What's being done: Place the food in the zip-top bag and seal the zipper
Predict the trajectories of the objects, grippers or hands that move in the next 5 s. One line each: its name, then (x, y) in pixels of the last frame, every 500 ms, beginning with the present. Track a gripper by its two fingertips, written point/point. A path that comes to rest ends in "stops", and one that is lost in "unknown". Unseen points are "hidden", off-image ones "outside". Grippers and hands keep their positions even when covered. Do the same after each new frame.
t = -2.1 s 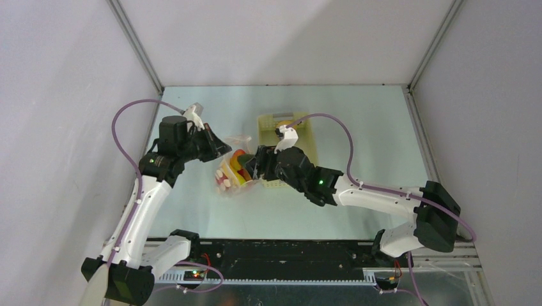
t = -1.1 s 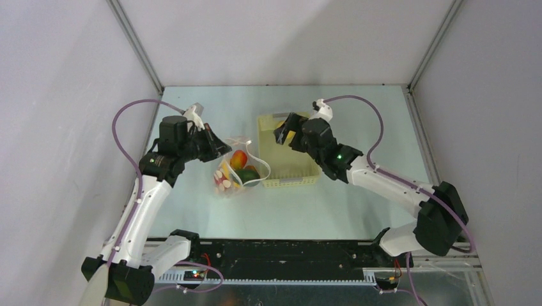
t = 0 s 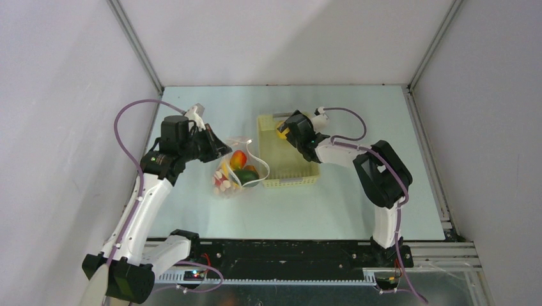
yellow pear: (285, 131) (288, 130) (290, 128) hidden hidden (269, 123) (257, 141) (243, 158) (239, 160) stops
right gripper: (279, 128)/(287, 139) (280, 124)/(287, 137) (280, 121)/(285, 134) (282, 121)/(286, 133) (283, 123)/(288, 135) (272, 130)/(280, 140) (257, 149)/(260, 158) (248, 160)/(245, 173) (245, 153)/(242, 171) (246, 147)/(245, 168) (252, 143)/(253, 169)

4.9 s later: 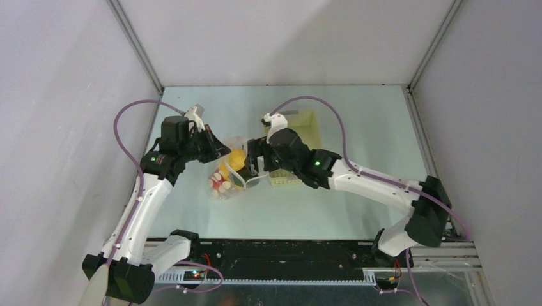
clear polka-dot zip-top bag: (236, 168) (236, 169) (236, 169) (242, 168) (252, 175) (268, 185) (284, 191) stops
yellow pear: (238, 159) (237, 159) (236, 160) (237, 160) (244, 171) (257, 186) (270, 195) stops
dark green avocado: (245, 176) (245, 176) (245, 176) (248, 177) (259, 184) (277, 192) (294, 195) stops
red-orange mango: hidden hidden hidden (245, 156) hidden hidden hidden (289, 182) stops
yellow banana: (228, 174) (227, 174) (227, 174) (233, 178) (243, 189) (261, 202) (280, 210) stops
small red fruit: (218, 183) (218, 183) (218, 183) (230, 185) (248, 198) hidden hidden hidden hidden hidden hidden
orange-brown food piece: hidden (248, 169) (249, 169) (255, 166) (261, 170) hidden hidden (275, 178) stops
left gripper: (231, 150)/(229, 152) (231, 150)/(229, 152) (231, 150)/(229, 152) (227, 151)/(226, 154) (242, 167)/(240, 170) (261, 175)/(261, 183) (274, 175)/(274, 190) (263, 175)/(251, 197) (257, 174)/(250, 196) (252, 174)/(255, 194) (248, 173)/(260, 192)
right gripper: (249, 145)/(249, 171) (257, 151)/(257, 169) (263, 163)/(263, 169) (263, 160)/(264, 164) (266, 161)/(267, 164) (275, 168)/(277, 170) (286, 174)/(289, 176) (283, 172)/(287, 174) (285, 170)/(289, 172) stops

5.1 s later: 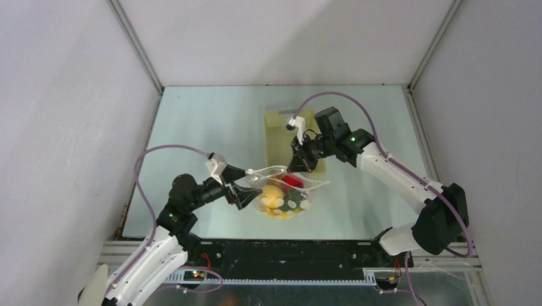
clear polka-dot zip-top bag: (285, 191) (285, 192) (285, 193) (284, 193) (284, 194) (284, 194) (280, 193) (276, 196) stops
red-orange mango: (292, 183) (292, 183) (291, 183) (291, 183) (291, 183) (291, 183) (288, 185) (283, 189) stops
yellow banana: (280, 214) (280, 214) (279, 214) (279, 214) (278, 214) (278, 214) (271, 213) (266, 216) stops
left gripper: (247, 172)/(262, 191) (250, 174)/(263, 191) (252, 176)/(263, 190) (256, 178)/(262, 187) (259, 180)/(261, 185) (261, 182)/(261, 184) (265, 179)/(265, 181) (269, 182)/(268, 184) (269, 185)/(268, 188) stops
right gripper: (289, 169)/(292, 171) (289, 171)/(292, 172) (289, 172)/(292, 173) (289, 172)/(292, 174) (289, 172)/(292, 174) (289, 172)/(292, 174) (289, 171)/(304, 179) (279, 159)/(283, 182) (264, 168)/(273, 186) (260, 174)/(267, 185) (260, 179)/(264, 185)

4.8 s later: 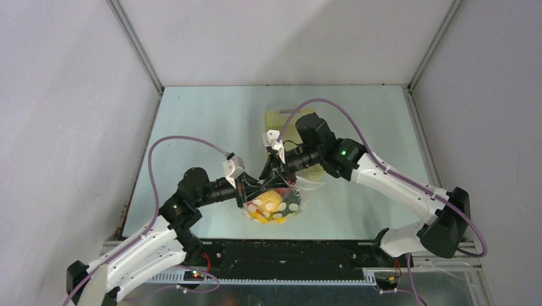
clear polka-dot zip-top bag: (275, 198) (274, 199) (274, 201) (272, 202) (270, 201) (267, 198) (264, 194) (263, 193) (263, 192) (277, 194) (311, 185)
yellow pear: (269, 200) (268, 201) (267, 202) (267, 202) (264, 200) (260, 197) (254, 194) (251, 193) (251, 193) (264, 195) (298, 185)
dark green avocado: (290, 200) (290, 201) (289, 202) (288, 203) (287, 201) (283, 200) (278, 200) (275, 200) (275, 199) (289, 199) (321, 190)
red-orange mango: (281, 191) (282, 190) (283, 190) (282, 190) (280, 189) (278, 188) (276, 187) (275, 187) (277, 186) (290, 185) (324, 179)
yellow banana: (267, 218) (267, 220) (266, 220) (265, 221) (262, 219) (257, 216) (253, 213) (252, 213) (255, 213) (276, 214) (309, 206)
small red fruit: (253, 205) (252, 205) (251, 206) (250, 207) (248, 205) (244, 202) (240, 198) hidden hidden hidden hidden
left gripper: (266, 185)/(265, 188) (266, 188)/(265, 190) (267, 188)/(267, 191) (266, 187)/(266, 190) (263, 183)/(262, 186) (257, 179)/(256, 181) (250, 174)/(249, 176) (245, 173)/(244, 175) (241, 173)/(240, 176) (233, 168)/(249, 177) (229, 166)/(251, 177)
right gripper: (260, 178)/(265, 185) (260, 181)/(263, 184) (263, 181)/(266, 184) (267, 182)/(270, 185) (276, 180)/(278, 183) (289, 181)/(291, 183) (298, 183)/(301, 185) (304, 183)/(307, 185) (308, 181)/(310, 184) (314, 178)/(316, 180) (348, 169)/(349, 172)

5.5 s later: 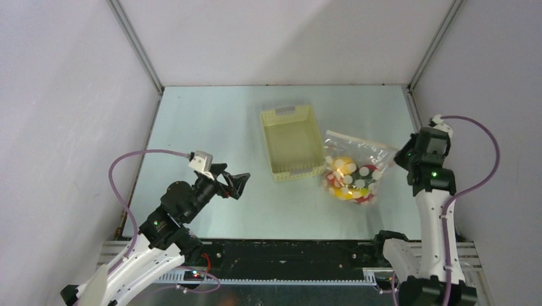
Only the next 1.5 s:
clear polka-dot zip-top bag: (355, 167) (390, 161) (399, 161) (399, 161)
yellow pear: (343, 167) (381, 151) (395, 151) (395, 151)
dark green avocado: (364, 176) (393, 171) (403, 170) (403, 170)
yellow banana: (347, 194) (375, 176) (385, 174) (385, 174)
small red fruit: (334, 179) (366, 164) (379, 161) (379, 161)
left gripper: (226, 166)/(250, 175) (226, 166)/(249, 174) (219, 164)/(242, 170) (209, 160)/(232, 166)
right gripper: (395, 157)/(397, 161) (431, 159)/(434, 165) (427, 148)/(436, 167) (408, 135)/(421, 151)

